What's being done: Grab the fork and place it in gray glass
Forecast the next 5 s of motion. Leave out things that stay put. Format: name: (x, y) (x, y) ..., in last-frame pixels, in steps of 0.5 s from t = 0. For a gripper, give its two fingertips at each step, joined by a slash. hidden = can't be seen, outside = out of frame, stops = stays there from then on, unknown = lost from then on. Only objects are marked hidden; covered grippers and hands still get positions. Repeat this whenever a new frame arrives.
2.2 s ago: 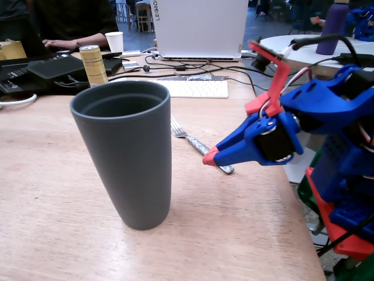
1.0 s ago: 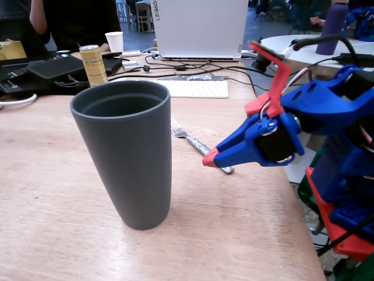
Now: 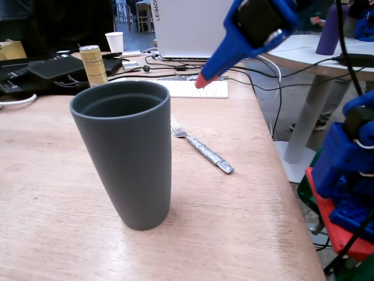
fork with taped handle: (200, 145) (200, 145) (200, 145) (200, 145) (200, 145) (200, 145) (200, 145) (200, 145) (200, 145) (205, 143) (183, 101)
gripper: (196, 90)/(196, 90) (217, 72)/(217, 72) (219, 93)/(219, 93) (211, 99)/(211, 99) (202, 134)/(207, 131) (180, 139)/(193, 132) (189, 127)/(203, 121) (195, 142)/(208, 135) (205, 144)/(219, 138) (205, 144)/(209, 142) (193, 99)/(196, 98)

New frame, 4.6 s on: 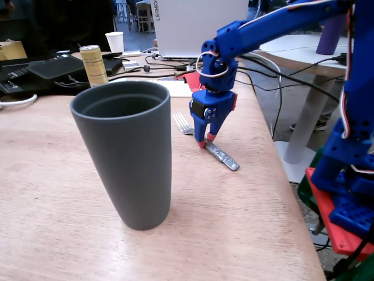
fork with taped handle: (206, 142) (178, 90) (148, 35) (99, 16) (64, 44) (78, 62) (98, 105) (95, 138) (89, 145) stops
gripper: (205, 144)/(209, 143) (191, 79)/(195, 78) (141, 36)/(145, 34) outside (35, 43)/(42, 41) (77, 74)/(81, 70) (102, 90)/(105, 85) (106, 89)/(121, 60) outside (198, 79)/(207, 66) (201, 155)/(206, 136)

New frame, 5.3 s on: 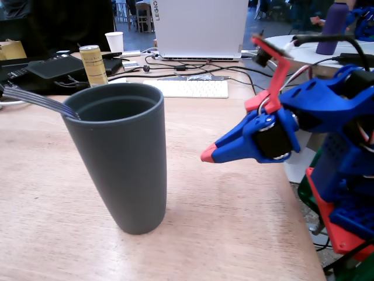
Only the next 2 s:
gripper: (203, 158)/(203, 157) (206, 162)/(206, 162) (208, 152)/(208, 152) (232, 175)/(232, 175) (205, 159)/(205, 159)

